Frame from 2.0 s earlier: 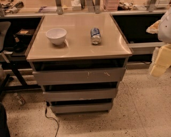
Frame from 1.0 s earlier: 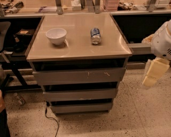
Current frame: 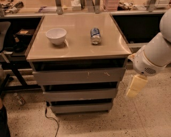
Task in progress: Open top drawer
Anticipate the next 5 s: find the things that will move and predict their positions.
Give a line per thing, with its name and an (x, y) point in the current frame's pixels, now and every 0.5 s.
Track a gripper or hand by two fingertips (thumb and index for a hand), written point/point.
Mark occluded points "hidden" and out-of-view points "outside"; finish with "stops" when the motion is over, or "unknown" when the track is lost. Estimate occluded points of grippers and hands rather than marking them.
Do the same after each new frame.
grey top drawer: (79, 67) (79, 67) (79, 67) (79, 67) (79, 67) (79, 67) (79, 67) (79, 67) (79, 67) (79, 68) (79, 70)
robot gripper with yellow fingers: (129, 98)/(128, 58) (117, 102)/(119, 64) (107, 101)/(110, 66) (100, 99)/(102, 66) (95, 97)/(98, 65) (92, 95)/(94, 65) (92, 96)/(94, 67) (91, 93)/(94, 66) (90, 94)/(92, 67) (90, 97)/(92, 68) (94, 102)/(94, 71)
human hand: outside (1, 81)/(0, 87) (3, 75)/(1, 81) (5, 73)/(3, 79) (7, 79)/(4, 85) (8, 81)/(5, 87) (9, 76)/(6, 83) (12, 79)/(8, 85) (14, 86)/(9, 92) outside outside

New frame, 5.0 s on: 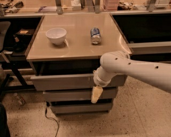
grey top drawer: (79, 70) (79, 74) (79, 74) (79, 74) (79, 74) (79, 74) (79, 74) (79, 74) (79, 75) (79, 75) (79, 77)
robot gripper with yellow fingers: (94, 102)/(94, 71) (97, 105)/(97, 74) (107, 114)/(106, 79) (111, 118)/(108, 82) (108, 115)/(106, 79) (103, 109)/(101, 75) (97, 104)/(96, 72) (94, 104)/(93, 73) (94, 106)/(92, 75) (96, 109)/(93, 78) (97, 111)/(94, 81)
human hand: outside outside outside outside outside outside (3, 88)/(0, 93) (7, 94)/(3, 99) outside outside outside

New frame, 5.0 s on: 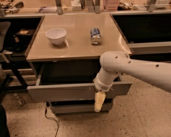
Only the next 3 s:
grey top drawer: (79, 77) (79, 83) (80, 86) (80, 87) (80, 88) (80, 89) (80, 91)
robot gripper with yellow fingers: (97, 111)/(94, 81) (105, 121)/(100, 86) (109, 126)/(104, 90) (110, 130)/(104, 92) (112, 134)/(104, 95) (115, 136)/(107, 97) (118, 136)/(109, 99)

